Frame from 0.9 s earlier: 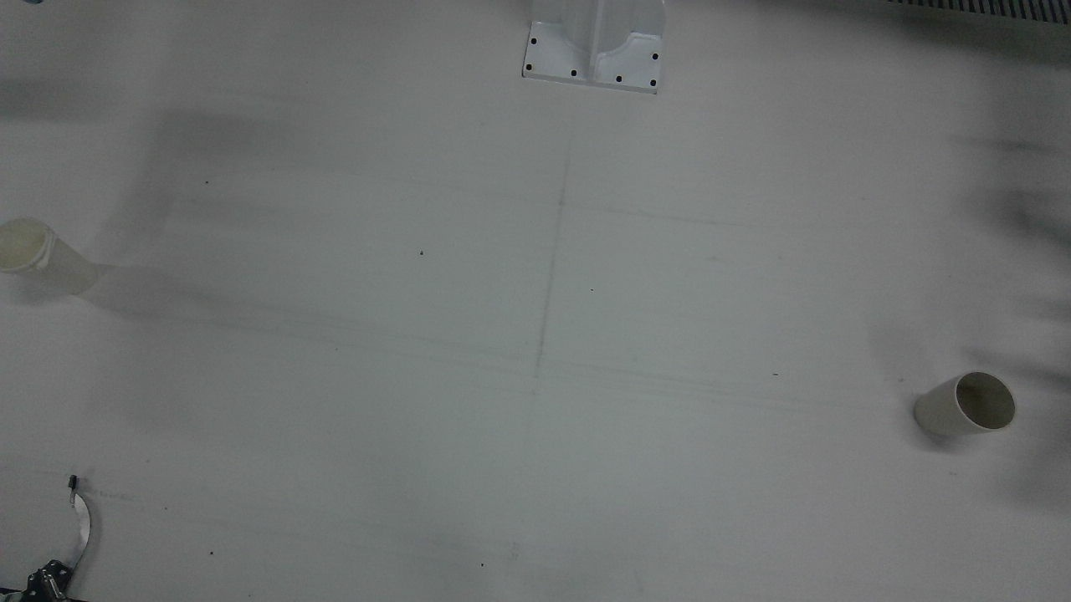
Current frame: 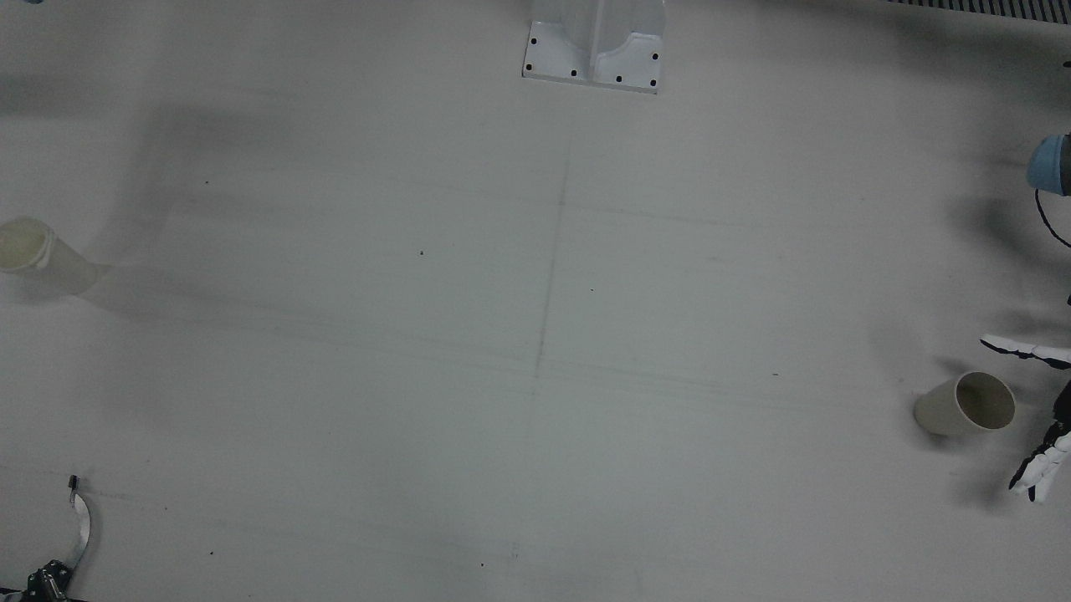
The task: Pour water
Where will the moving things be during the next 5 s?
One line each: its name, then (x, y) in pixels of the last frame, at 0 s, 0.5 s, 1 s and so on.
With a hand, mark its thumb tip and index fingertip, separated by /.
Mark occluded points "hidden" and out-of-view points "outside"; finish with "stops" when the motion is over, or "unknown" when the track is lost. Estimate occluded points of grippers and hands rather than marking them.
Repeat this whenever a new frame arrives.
beige cup: (964, 406) (961, 406) (958, 406) (955, 406) (948, 391) (941, 377) (941, 366) (948, 360) (954, 357) (953, 356) (853, 350)
left robot hand: outside outside outside outside outside outside outside (13, 207)/(0, 278) (42, 225)/(29, 294) (82, 251)/(69, 316) outside
right robot hand: (982, 339)/(1012, 487) (965, 341)/(994, 468) (949, 342)/(975, 448) (932, 343)/(957, 429) (921, 339)/(950, 416) (909, 336)/(944, 403) (907, 331)/(946, 394) (913, 323)/(957, 388) (919, 321)/(965, 386) (918, 321)/(963, 384) (821, 313)/(852, 378)

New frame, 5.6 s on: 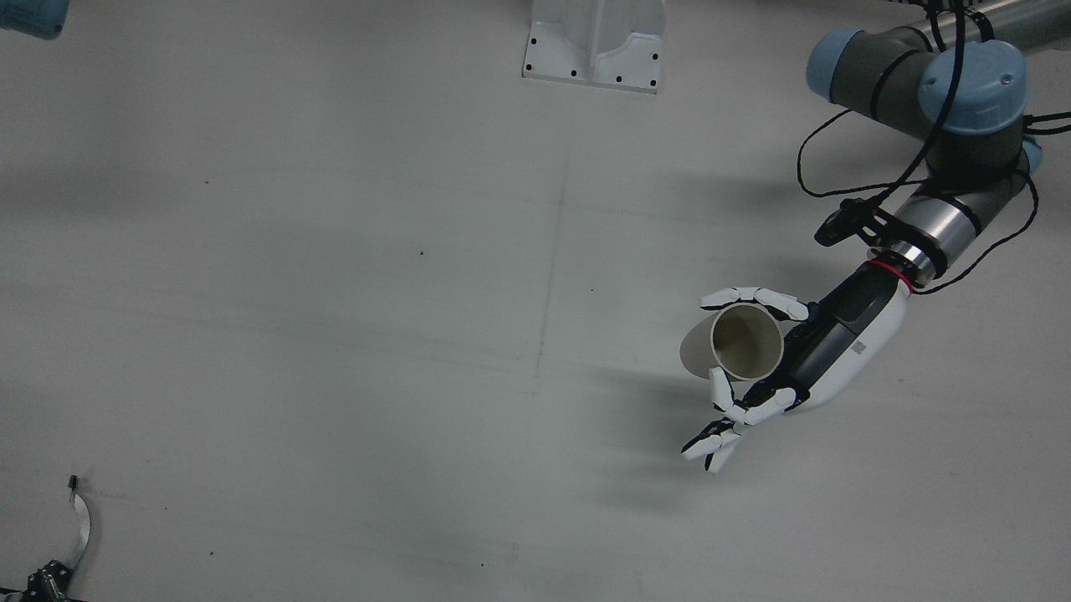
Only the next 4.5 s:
translucent white plastic cup: hidden hidden hidden (397, 167) (250, 131) (164, 110) hidden hidden hidden hidden
beige cup: (731, 343) (646, 310) (561, 277) (549, 265) (615, 277) (700, 298) (809, 330) (918, 362) (980, 382) (982, 386)
left robot hand: outside outside outside (437, 168)/(489, 241) (309, 155)/(324, 224) (234, 147)/(228, 214) outside outside outside outside
right robot hand: (703, 303)/(716, 371) (621, 270)/(625, 342) (540, 236)/(533, 313) (526, 225)/(519, 300) (586, 237)/(588, 306) (666, 259)/(678, 322) (774, 293)/(796, 354) (882, 328)/(913, 385) (944, 350)/(980, 405) (949, 356)/(982, 410)

